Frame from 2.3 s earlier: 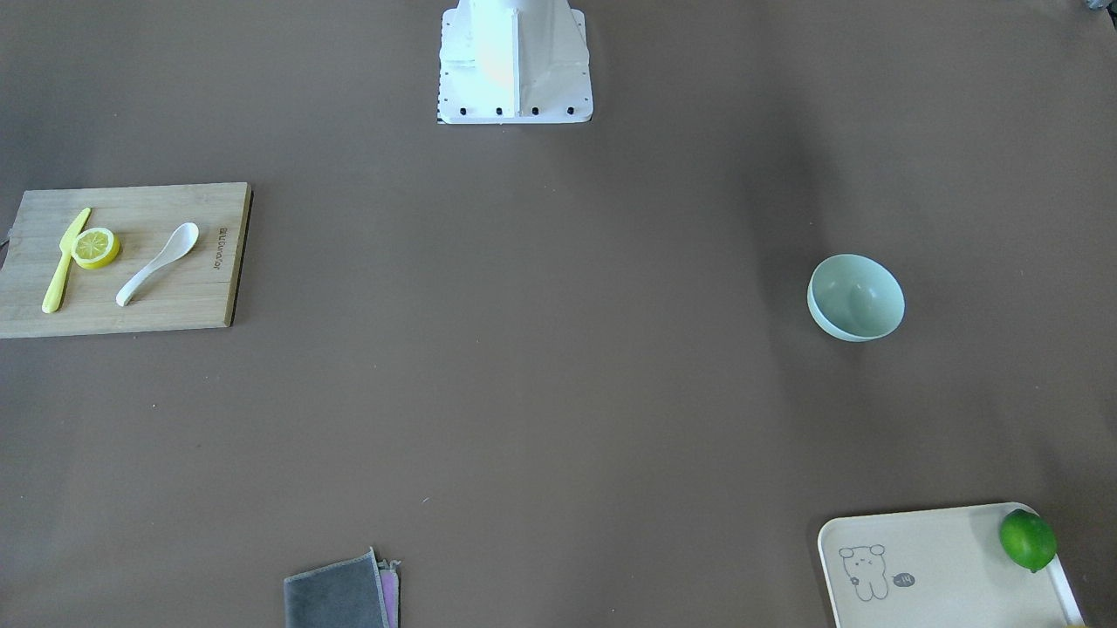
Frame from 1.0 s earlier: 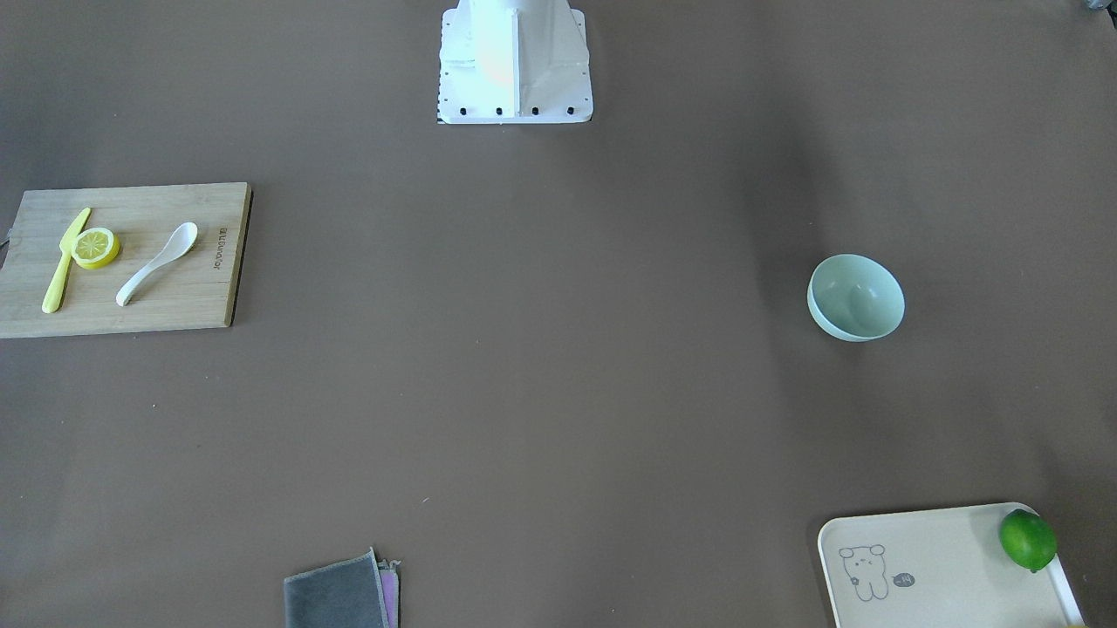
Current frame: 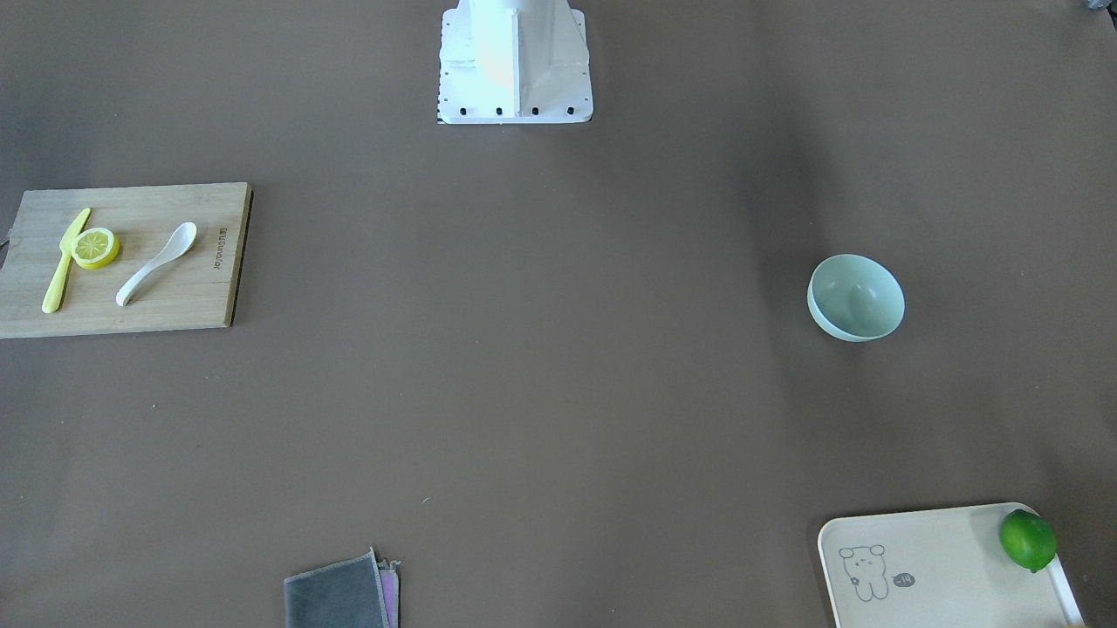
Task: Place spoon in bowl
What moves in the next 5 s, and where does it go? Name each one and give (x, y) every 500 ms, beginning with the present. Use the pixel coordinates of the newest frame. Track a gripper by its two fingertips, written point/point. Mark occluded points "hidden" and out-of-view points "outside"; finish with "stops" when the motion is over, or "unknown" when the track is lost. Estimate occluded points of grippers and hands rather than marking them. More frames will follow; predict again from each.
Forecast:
robot's left gripper: outside outside outside outside outside (1115, 260)/(1050, 243) (1002, 283)/(945, 262) (942, 304)/(887, 284) (920, 322)/(867, 303) (913, 320)/(862, 302) (897, 316)/(862, 304)
robot's right gripper: outside outside outside outside outside outside outside outside outside outside (15, 222)/outside

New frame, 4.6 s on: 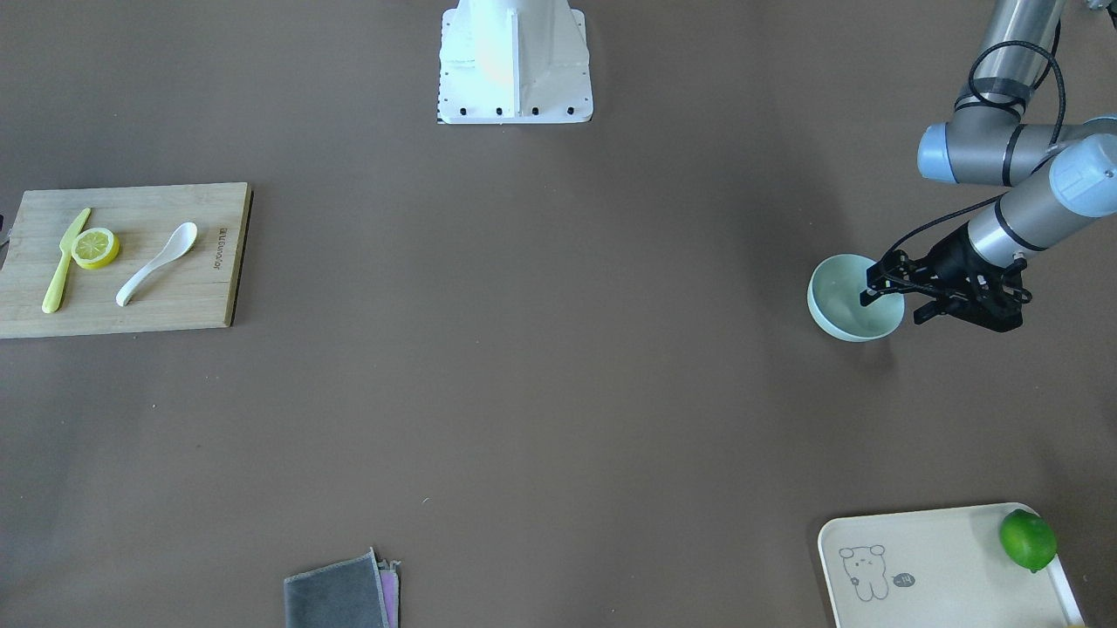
light green bowl: (855, 298) (850, 297) (815, 309) (754, 318) (635, 315) (538, 301) (520, 298) stops
robot's left gripper: (912, 319)/(861, 302) (887, 313)/(865, 305) (862, 309)/(859, 308) (788, 341)/(786, 340) (665, 337)/(662, 336) (579, 310)/(576, 310) (558, 297)/(555, 296) (584, 292)/(537, 285) (612, 296)/(551, 287) stops
robot's right gripper: outside (18, 223)/outside (34, 227)/outside (64, 241)/outside (88, 254)/(23, 250) (94, 262)/(31, 251) (109, 263)/(47, 250) (120, 265)/(58, 251) (141, 273)/(79, 254) (154, 278)/(103, 259) (156, 300)/(114, 285)

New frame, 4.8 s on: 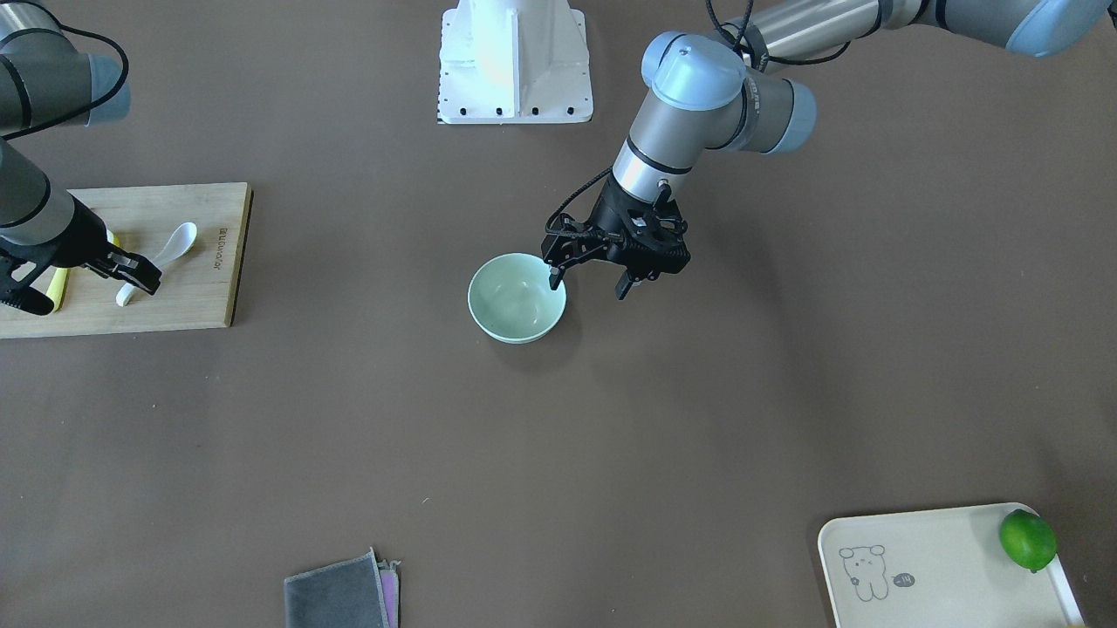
white spoon: (161, 260) (161, 260) (161, 260) (161, 260) (158, 250) (155, 236) (182, 228) (233, 223) (301, 241) (376, 271) (452, 300)
robot's left gripper: (614, 295)/(553, 285) (618, 296)/(557, 286) (622, 297)/(561, 288) (627, 297)/(567, 289) (627, 297)/(568, 288) (629, 297)/(570, 289) (664, 299)/(603, 286) (800, 321)/(735, 309) (909, 331)/(839, 319) (966, 320)/(896, 311) (1026, 299)/(957, 297)
robot's right gripper: (152, 288)/(110, 272) (159, 300)/(118, 285) (151, 287)/(108, 271) (162, 280)/(119, 264) (157, 278)/(132, 269) (150, 268)/(146, 266) (153, 234)/(149, 234) (220, 243)/(215, 242) (308, 259)/(302, 260) (396, 275)/(390, 276) (466, 310)/(461, 311)

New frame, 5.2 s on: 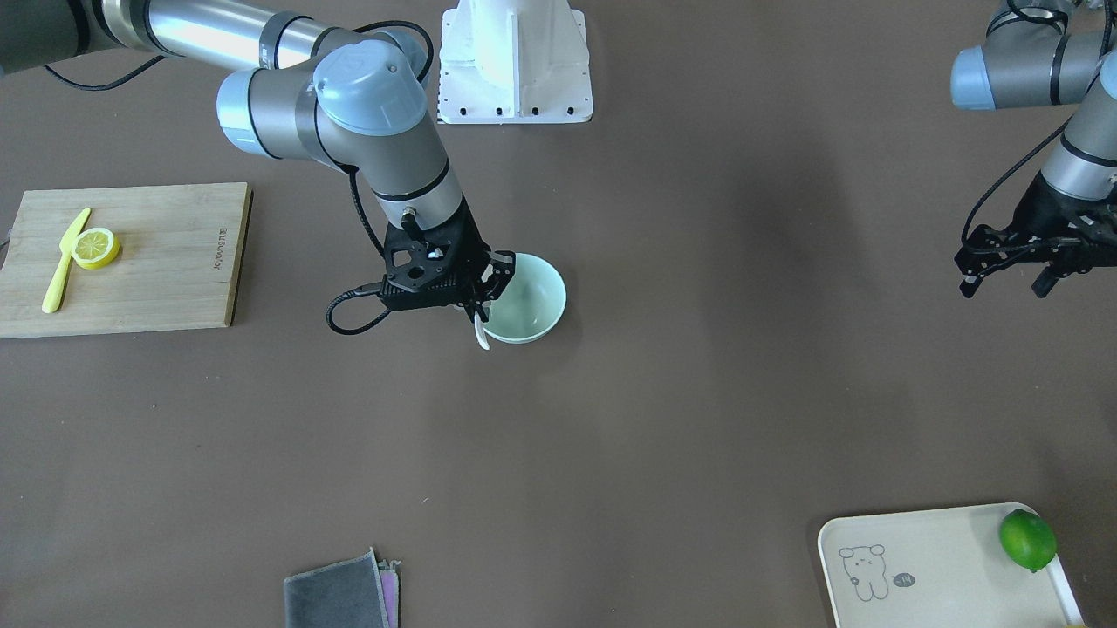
white spoon: (478, 310) (492, 313) (505, 315) (518, 318) stops
robot's left gripper: (1035, 295)/(966, 295) (1046, 295)/(978, 296) (1048, 296)/(980, 297) (1049, 296)/(981, 298) (1050, 295)/(982, 297) (1084, 283)/(1012, 274) outside/(1100, 255) outside stops
robot's right gripper: (481, 319)/(476, 320) (504, 325)/(498, 326) (515, 323)/(510, 324) (526, 323)/(514, 324) (540, 318)/(479, 326) (414, 316)/(336, 328) (201, 334)/(117, 353) (2, 310)/outside outside outside outside

